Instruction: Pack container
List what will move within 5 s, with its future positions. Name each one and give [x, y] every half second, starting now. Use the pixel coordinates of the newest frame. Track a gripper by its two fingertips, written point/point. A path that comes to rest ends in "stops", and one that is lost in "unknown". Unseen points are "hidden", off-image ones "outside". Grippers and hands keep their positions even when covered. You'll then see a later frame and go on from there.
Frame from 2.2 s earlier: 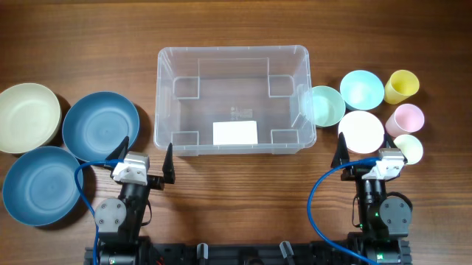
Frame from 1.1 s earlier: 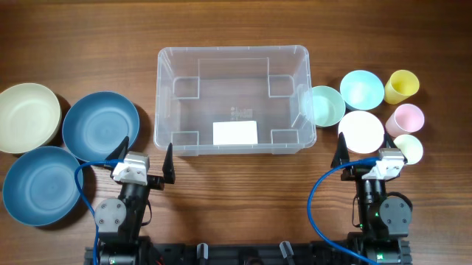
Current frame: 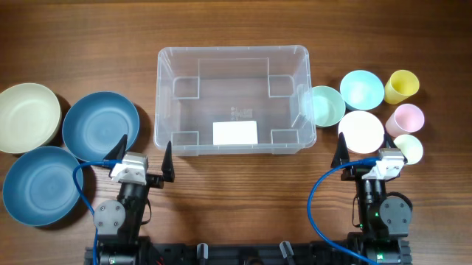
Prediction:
robot's left gripper: [127, 135]/[168, 142] [93, 129]/[142, 128] [99, 117]/[142, 116] [113, 110]/[154, 111] [92, 123]/[123, 99] [102, 119]/[124, 92] [110, 112]/[131, 88] [119, 107]/[132, 92] [122, 112]/[135, 98] [127, 103]/[128, 102] [125, 99]/[125, 99]

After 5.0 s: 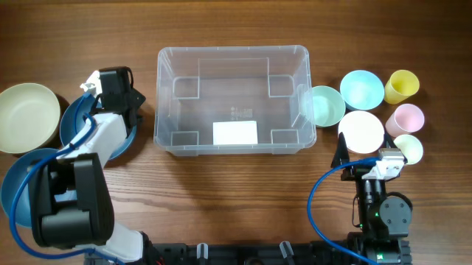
blue bowl: [98, 126] [99, 119] [99, 122] [97, 125] [97, 127] [94, 124] [98, 110] [125, 99] [166, 93] [207, 87] [208, 90]
robot's left gripper: [125, 99]/[125, 99] [119, 85]/[119, 85] [120, 93]/[120, 93] [125, 102]/[127, 100] [126, 107]/[130, 103] [121, 101]/[121, 101] [118, 84]/[118, 84] [147, 53]/[148, 52] [235, 77]/[235, 77] [248, 95]/[248, 95] [249, 104]/[249, 104]

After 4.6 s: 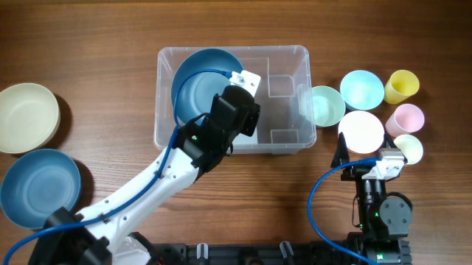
blue bowl: [209, 87] [208, 91] [207, 94] [207, 97] [207, 100] stops
robot's left gripper: [248, 97]/[249, 97] [250, 103]/[250, 103] [241, 98]/[242, 98] [241, 103]/[243, 103] [239, 103]/[246, 105] [243, 100]/[245, 101] [172, 73]/[177, 72] [59, 146]/[72, 129] [57, 166]/[68, 150] [62, 161]/[73, 146] [63, 177]/[73, 160]

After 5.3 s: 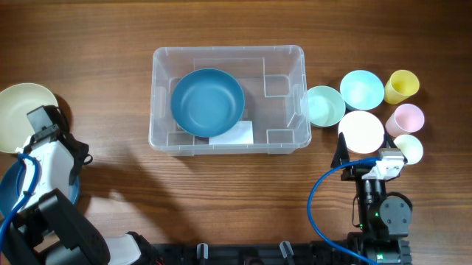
blue bowl: [38, 191] [44, 196] [52, 202] [55, 203] [55, 203] [55, 204] [55, 205] [56, 185] [58, 158] [79, 108] [141, 47]
robot's left gripper: [65, 176]/[73, 160] [70, 174]/[76, 163] [73, 172]/[74, 169] [64, 160]/[64, 160] [63, 174]/[74, 153] [77, 170]/[78, 168] [75, 169]/[75, 169] [77, 155]/[77, 155] [90, 133]/[90, 133] [106, 83]/[106, 83] [200, 45]/[200, 45]

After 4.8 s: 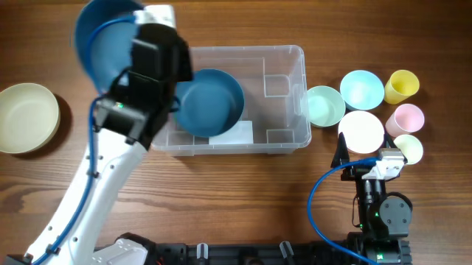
blue bowl: [118, 45] [188, 50] [204, 71] [204, 79] [204, 85] [203, 93] stops
robot's left gripper: [170, 41]/[170, 41] [230, 64]/[230, 64] [241, 86]/[241, 86] [241, 95]/[241, 95] [240, 97]/[240, 97] [234, 102]/[237, 103] [231, 94]/[245, 100] [212, 69]/[230, 72] [90, 90]/[114, 76] [65, 107]/[86, 95] [49, 118]/[69, 107]

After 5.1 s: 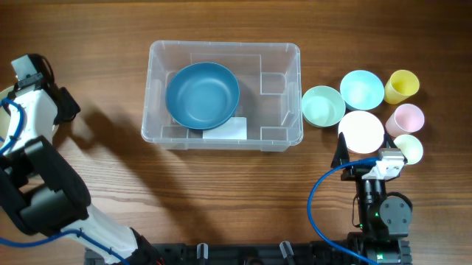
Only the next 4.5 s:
cream bowl: [25, 118] [25, 118] [26, 118] [27, 118] [29, 120] [32, 110] [82, 58] [156, 53] [180, 70] [195, 80]
robot's left gripper: [48, 121]/[68, 110] [50, 120]/[65, 113] [55, 115]/[67, 111] [59, 116]/[70, 113] [64, 114]/[65, 114] [69, 95]/[69, 95] [128, 48]/[128, 48] [216, 75]/[216, 75] [236, 98]/[236, 98] [232, 96]/[232, 96]

